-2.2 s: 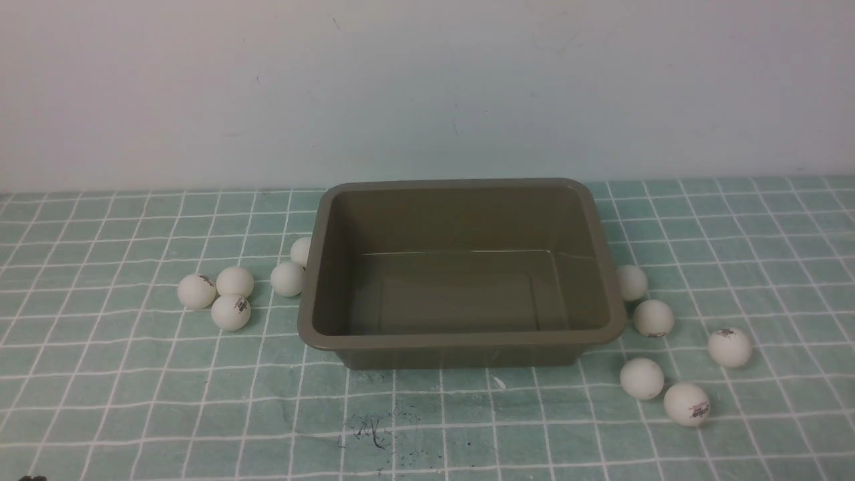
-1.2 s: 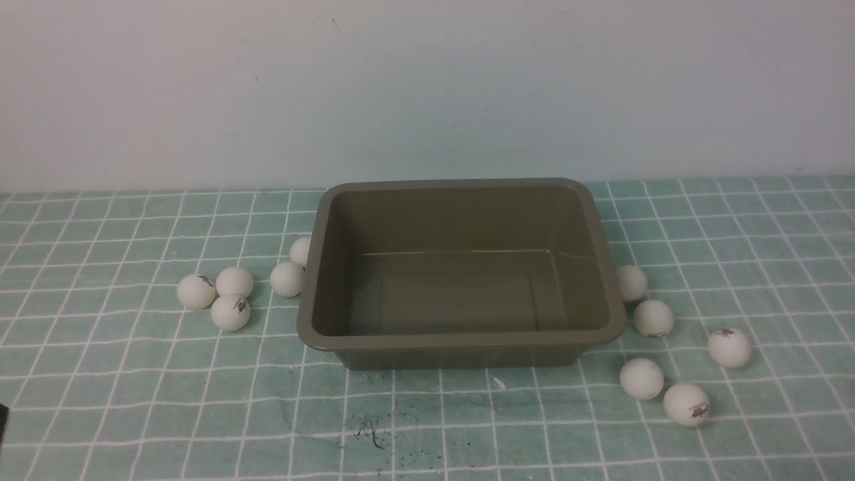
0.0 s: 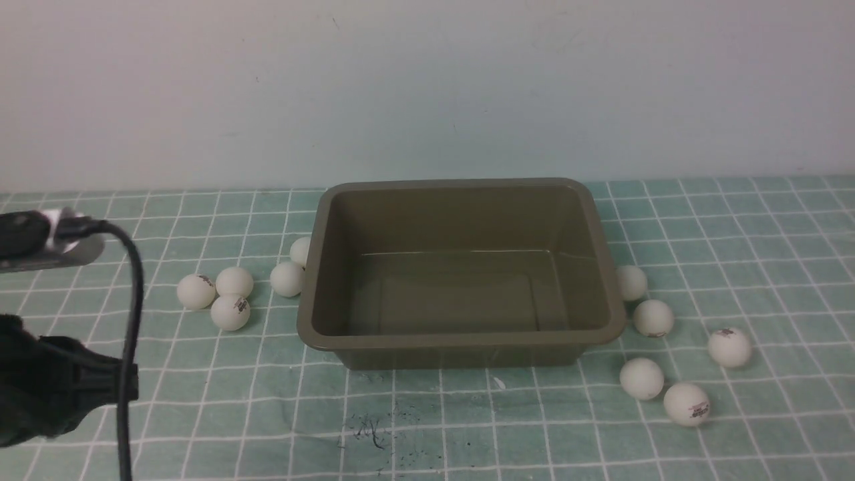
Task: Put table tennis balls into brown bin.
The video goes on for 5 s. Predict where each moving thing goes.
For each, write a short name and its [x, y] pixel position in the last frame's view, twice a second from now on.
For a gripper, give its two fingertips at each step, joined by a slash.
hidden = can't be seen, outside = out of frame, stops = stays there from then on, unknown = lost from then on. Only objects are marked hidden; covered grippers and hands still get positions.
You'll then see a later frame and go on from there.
robot's left gripper: [114, 376]/[114, 376] [168, 319]/[168, 319] [172, 315]/[172, 315] [185, 324]/[185, 324] [192, 321]/[192, 321] [199, 329]/[199, 329] [200, 317]/[200, 317] [200, 268]/[200, 268] [154, 299]/[154, 299] [144, 274]/[145, 274] [173, 279]/[214, 279]
robot's right gripper: outside outside outside outside outside outside [839, 419]/[839, 419] [788, 472]/[788, 472] outside [846, 383]/[847, 383] outside

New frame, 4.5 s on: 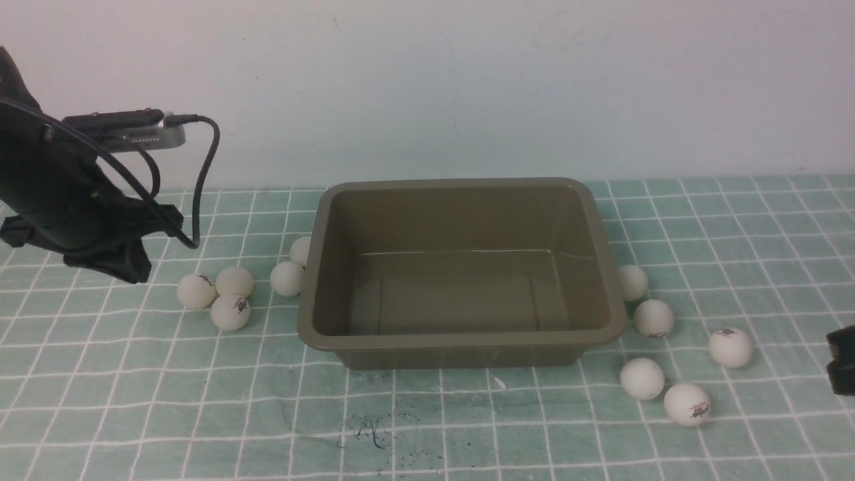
white table tennis ball: [196, 291] [196, 291] [197, 273] [337, 265] [346, 296] [354, 326] [359, 345] stops
white table tennis ball: [234, 285] [234, 285] [271, 261] stops
white table tennis ball: [231, 311] [231, 311] [231, 311] [231, 311] [231, 311] [231, 311] [231, 311] hidden hidden [521, 338] [530, 327]
white table tennis ball: [289, 278] [289, 278] [311, 283] hidden hidden hidden [311, 291] stops
white table tennis ball: [729, 347] [729, 347] [729, 347] [729, 347] hidden hidden hidden [389, 307] [374, 310] [367, 298] [368, 290]
robot's left gripper: [144, 274]/[145, 274] [173, 279]/[214, 279] [153, 252]/[187, 254] [338, 266]/[381, 275] [185, 194]/[189, 194] [146, 287]/[146, 287] [205, 294]/[248, 299] [218, 328]/[247, 332] [291, 229]/[322, 237] [325, 239]/[379, 256] [230, 200]/[234, 201]
robot's right gripper: [846, 383]/[847, 383] outside [848, 326]/outside [729, 323]/[784, 326] [724, 364]/[761, 363] [628, 232]/[662, 234] [551, 220]/[601, 216] [721, 162]/[762, 154] [798, 282]/[819, 278] [679, 395]/[739, 387] [695, 397]/[736, 391]

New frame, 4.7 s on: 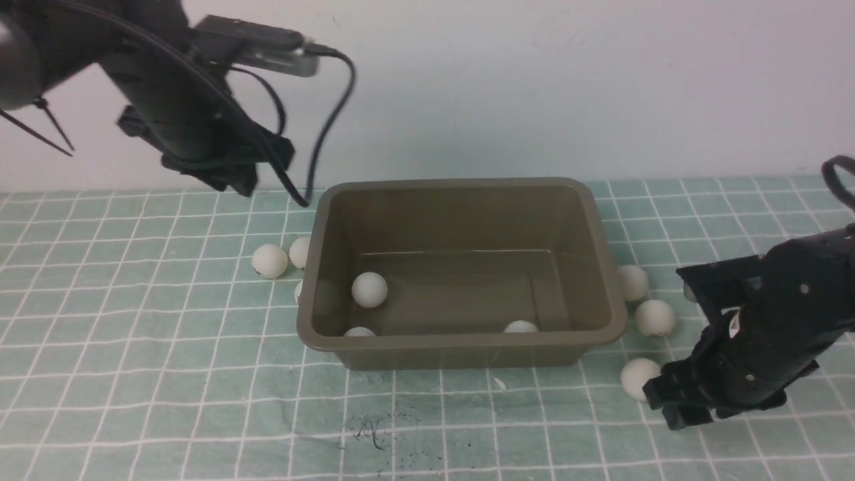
brown bin: [462, 273] [462, 273] [462, 273] [462, 273] [462, 273] [475, 273] [482, 273] [469, 273] [452, 273] stops
white table tennis ball: [359, 345] [359, 345] [359, 345] [359, 345] [359, 345] [374, 345] [404, 344] [391, 342] [367, 341] [380, 337] [383, 338]
white table tennis ball: [270, 261] [268, 261] [244, 246] [351, 254] [482, 294] [510, 261] [473, 284] [440, 297] [410, 303] [411, 298] [419, 296]
white table tennis ball: [521, 338] [536, 320] [494, 302] [397, 286] [368, 283] [381, 283] [382, 285] [370, 284] [357, 281] [363, 280] [374, 277]
white table tennis ball: [311, 291] [311, 291] [311, 291] [311, 291] [311, 291] [311, 293] [270, 252] [325, 283] [407, 334] [419, 333] [420, 333]
white table tennis ball: [306, 253] hidden [306, 253] [307, 259] [312, 259] hidden [310, 261] hidden hidden hidden [310, 233]
white table tennis ball: [369, 290] [367, 290] [368, 300] [362, 309] [369, 312] [377, 313] [386, 315] [377, 312] [363, 309] [364, 308] [370, 306]
white table tennis ball: hidden hidden [550, 247] [500, 252] [470, 256] [463, 258] [459, 258] [445, 258] [429, 258] [421, 257] [432, 256]
white table tennis ball: [653, 318] [653, 318] [653, 318] [653, 318] [648, 227] [585, 303] [577, 338] [544, 340] [501, 339] [465, 334] [479, 336]
white table tennis ball: [629, 283] [629, 283] [629, 283] [629, 283] [629, 283] [629, 283] [629, 283] [642, 284] [659, 286] [585, 239] [490, 307]
robot's left gripper: [235, 183]/[254, 187] [251, 230]/[275, 236] [246, 261]/[273, 270] [347, 206]/[379, 214] [212, 169]/[214, 169] [281, 279]/[316, 280] [260, 290]/[289, 293] [355, 247]/[388, 253] [242, 167]/[246, 167] [284, 249]/[320, 249] [270, 245]/[298, 245]
robot's right gripper: [674, 418]/[719, 413] [649, 260]/[689, 258] [638, 208]/[688, 197] [644, 295]/[688, 299] [645, 261]/[679, 263] [556, 202]/[611, 196] [690, 217]/[743, 213] [630, 269]/[672, 278] [635, 281]/[665, 288] [546, 209]/[581, 210] [731, 255]/[747, 254]

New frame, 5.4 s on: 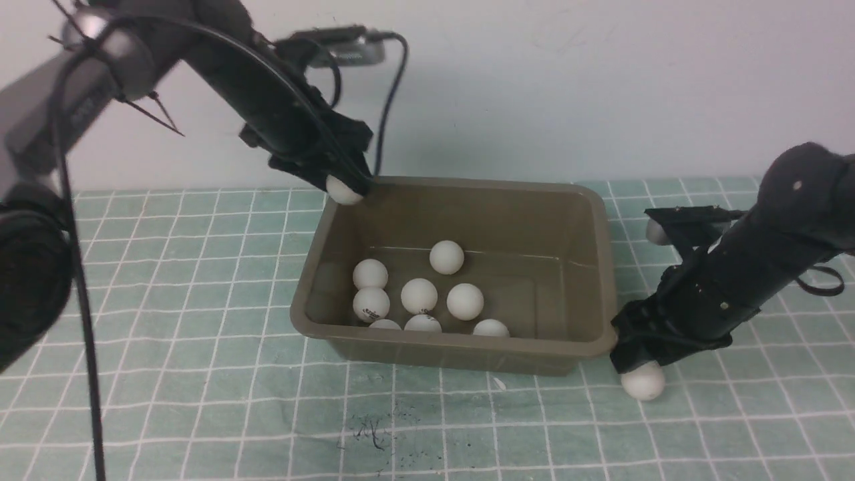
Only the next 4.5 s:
white table tennis ball: [346, 187] [534, 262] [543, 260] stops
white table tennis ball: [371, 305] [354, 311] stops
white table tennis ball: [446, 258] [437, 281] [444, 282] stops
white table tennis ball: [643, 378] hidden hidden [485, 291] stops
robot's left gripper: [339, 186]/[368, 187] [316, 105]/[317, 106] [193, 293]/[193, 293] [118, 376]/[118, 376] [51, 358]/[51, 358] [39, 440]/[39, 440] [57, 477]/[57, 477] outside stops
robot's right gripper: [621, 361]/[655, 359] [645, 336]/[681, 330] [540, 200]/[588, 192] outside outside outside outside outside outside outside

